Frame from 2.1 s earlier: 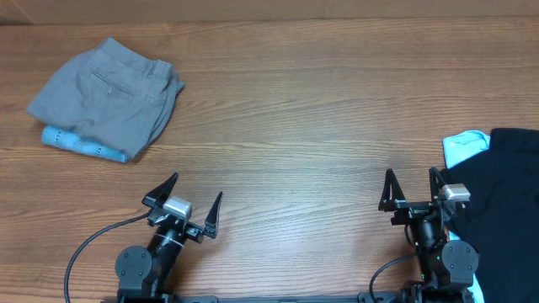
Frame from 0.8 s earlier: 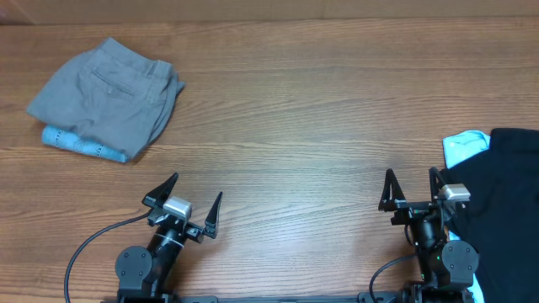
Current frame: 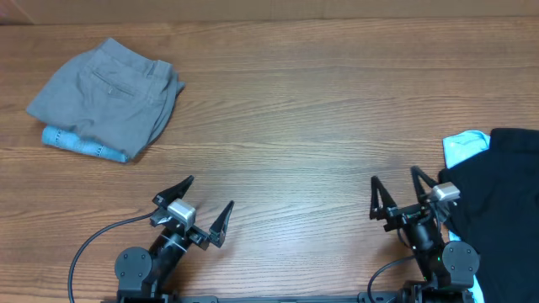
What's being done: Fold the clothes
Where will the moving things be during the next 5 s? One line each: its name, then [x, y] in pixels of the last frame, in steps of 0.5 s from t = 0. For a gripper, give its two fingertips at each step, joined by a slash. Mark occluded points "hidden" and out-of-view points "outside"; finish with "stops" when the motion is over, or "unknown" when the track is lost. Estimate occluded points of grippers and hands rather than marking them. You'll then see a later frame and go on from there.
black shirt: [505, 215] [505, 215] [505, 215] [505, 215] [503, 213] [460, 200] [405, 196] [377, 200] [377, 200] [358, 196] [310, 187]
robot's left gripper: [194, 177]/[231, 200] [159, 159]/[207, 174] [170, 140]/[213, 143] [180, 143]/[221, 143] [180, 142]/[221, 142] [180, 137]/[221, 137] [176, 139]/[218, 139] [213, 135]/[253, 144] [278, 150]/[279, 151] [289, 169]/[289, 169] [203, 155]/[204, 155]
robot's right gripper: [372, 179]/[410, 169] [385, 160]/[424, 160] [388, 123]/[426, 139] [446, 156]/[468, 186] [449, 188]/[449, 189] [420, 124]/[420, 124] [275, 154]/[281, 154] [357, 108]/[377, 117] [385, 114]/[411, 127] [386, 116]/[413, 129] [389, 120]/[419, 135]

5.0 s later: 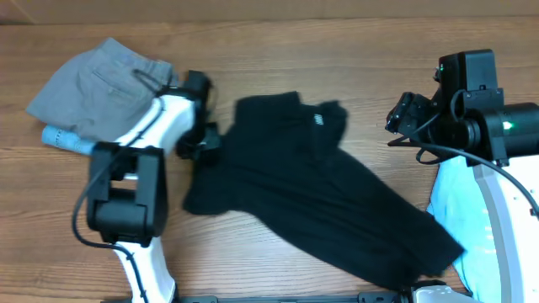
black shirt: [310, 187] [288, 184] [288, 184] [266, 171] [250, 163] [250, 163] [250, 163] [250, 163] [253, 160] [264, 148] [265, 149]
robot's left gripper: [203, 155]/[204, 155] [208, 121]/[215, 121] [269, 119]/[269, 119] [191, 101]/[191, 101] [197, 79]/[209, 77] [181, 87]/[196, 85] [180, 95]/[196, 94] [179, 103]/[197, 103] [179, 102]/[197, 102] [178, 101]/[198, 100] [174, 115]/[200, 113]
robot's right gripper: [389, 120]/[419, 135] [374, 130]/[402, 143] [374, 135]/[403, 149] [367, 146]/[396, 159] [362, 165]/[384, 175] [367, 165]/[376, 169] [368, 169]/[380, 175] [378, 168]/[388, 176] [376, 146]/[377, 147] [399, 106]/[414, 120] [393, 139]/[405, 154]

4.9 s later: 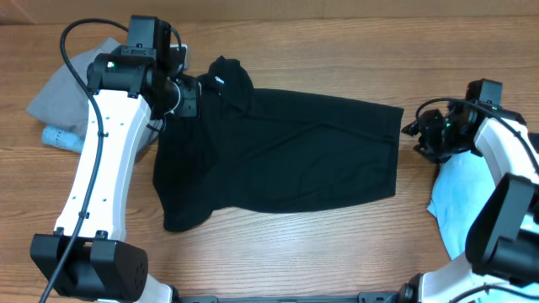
black shirt: [265, 149] [265, 149] [265, 149] [265, 149] [265, 149] [269, 148] [271, 149] [272, 151] [275, 156] [275, 158] [278, 152]
robot's left gripper: [176, 109]/[200, 108] [170, 120]/[202, 118] [169, 118]/[203, 117] [168, 117]/[204, 117] [168, 117]/[204, 117] [164, 144]/[202, 143] [171, 166]/[203, 164] [177, 210]/[206, 206] [177, 235]/[203, 228] [181, 240]/[182, 239] [181, 198]/[182, 198]
robot's right gripper: [402, 131]/[415, 147] [365, 156]/[383, 165] [365, 167]/[375, 171] [364, 172]/[378, 178] [378, 180]/[378, 180] [395, 206]/[405, 212] [385, 199]/[398, 208] [381, 222]/[382, 222] [385, 222]/[385, 222] [384, 220]/[384, 220] [384, 217]/[384, 217]

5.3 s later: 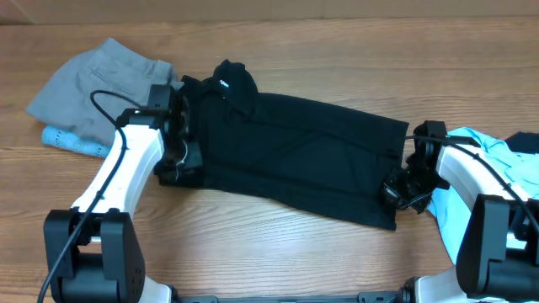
robot's left gripper: [192, 167]/[192, 167] [207, 135]/[218, 134] [172, 161]/[199, 158] [160, 166]/[189, 161] [185, 169]/[186, 169] [188, 174]/[189, 174] [188, 175]/[189, 174] [185, 185]/[185, 185] [175, 188]/[182, 187] [196, 167]/[210, 164] [197, 183]/[210, 182]
robot's right gripper: [383, 204]/[383, 204] [383, 183]/[384, 183] [389, 178]/[408, 196] [385, 177]/[399, 191] [378, 189]/[380, 191] [380, 188]/[388, 195] [378, 187]/[383, 191] [395, 195]/[395, 196] [406, 179]/[406, 179] [407, 171]/[408, 171] [407, 172]/[408, 172]

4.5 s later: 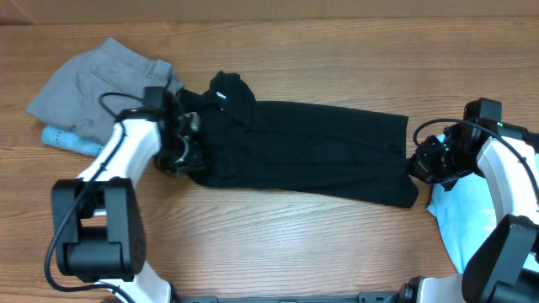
robot's left gripper: [196, 167]/[210, 164] [197, 183]/[210, 182] [213, 158]/[233, 157] [228, 158]/[244, 160] [242, 163]/[242, 163] [230, 156]/[241, 157] [235, 168]/[235, 168] [238, 127]/[238, 127] [227, 121]/[242, 122] [202, 128]/[221, 129] [216, 125]/[216, 125]

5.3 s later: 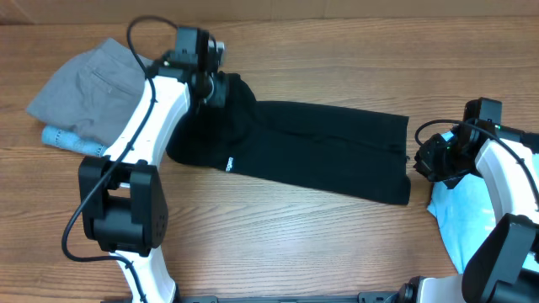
black shirt: [285, 141] [285, 141] [285, 141] [285, 141] [285, 141] [284, 141] [285, 142] [286, 146] [283, 151] stops
robot's left gripper: [214, 92]/[219, 93] [207, 110]/[222, 112] [242, 121]/[257, 126] [252, 102]/[256, 104] [223, 128]/[239, 132] [174, 141]/[192, 140] [192, 160]/[193, 160] [171, 153]/[176, 153] [166, 128]/[185, 126] [204, 109]/[229, 110] [204, 110]/[229, 111]
robot's right gripper: [415, 168]/[417, 170] [415, 168]/[417, 170] [415, 169]/[417, 171] [415, 169]/[417, 171] [415, 175]/[425, 186] [396, 199]/[399, 201] [408, 210]/[409, 210] [420, 211]/[425, 216] [412, 165]/[426, 179] [388, 152]/[401, 164] [389, 151]/[399, 162]

